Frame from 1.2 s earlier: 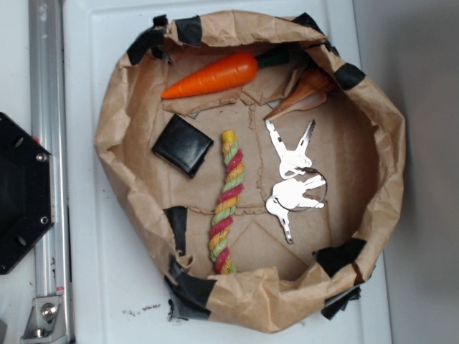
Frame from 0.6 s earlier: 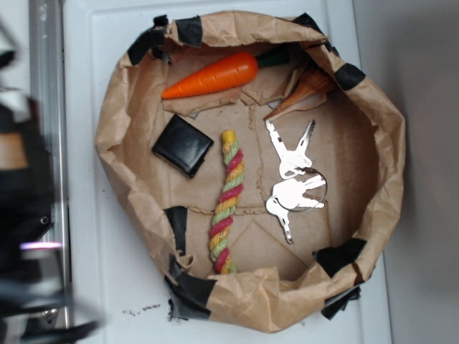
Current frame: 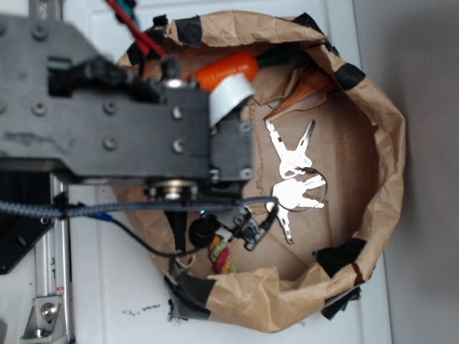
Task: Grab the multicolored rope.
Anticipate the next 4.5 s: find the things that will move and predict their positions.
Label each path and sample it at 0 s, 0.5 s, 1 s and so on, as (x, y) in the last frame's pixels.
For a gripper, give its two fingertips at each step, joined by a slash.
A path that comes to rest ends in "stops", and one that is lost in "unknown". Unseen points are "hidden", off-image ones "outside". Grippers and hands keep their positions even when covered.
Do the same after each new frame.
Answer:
multicolored twisted rope: (227, 205) (232, 206) (233, 207) (229, 207) (231, 204) (232, 202) (232, 202) (232, 202) (237, 191) (255, 161)
robot gripper: (185, 171)/(237, 181) (193, 188)/(235, 199) (202, 202)/(239, 212) (211, 209)/(245, 217) (222, 182)/(242, 190) (223, 168)/(247, 179) (214, 184)/(246, 200) (209, 199)/(243, 216) (220, 191)/(237, 205) (224, 161)/(239, 180)

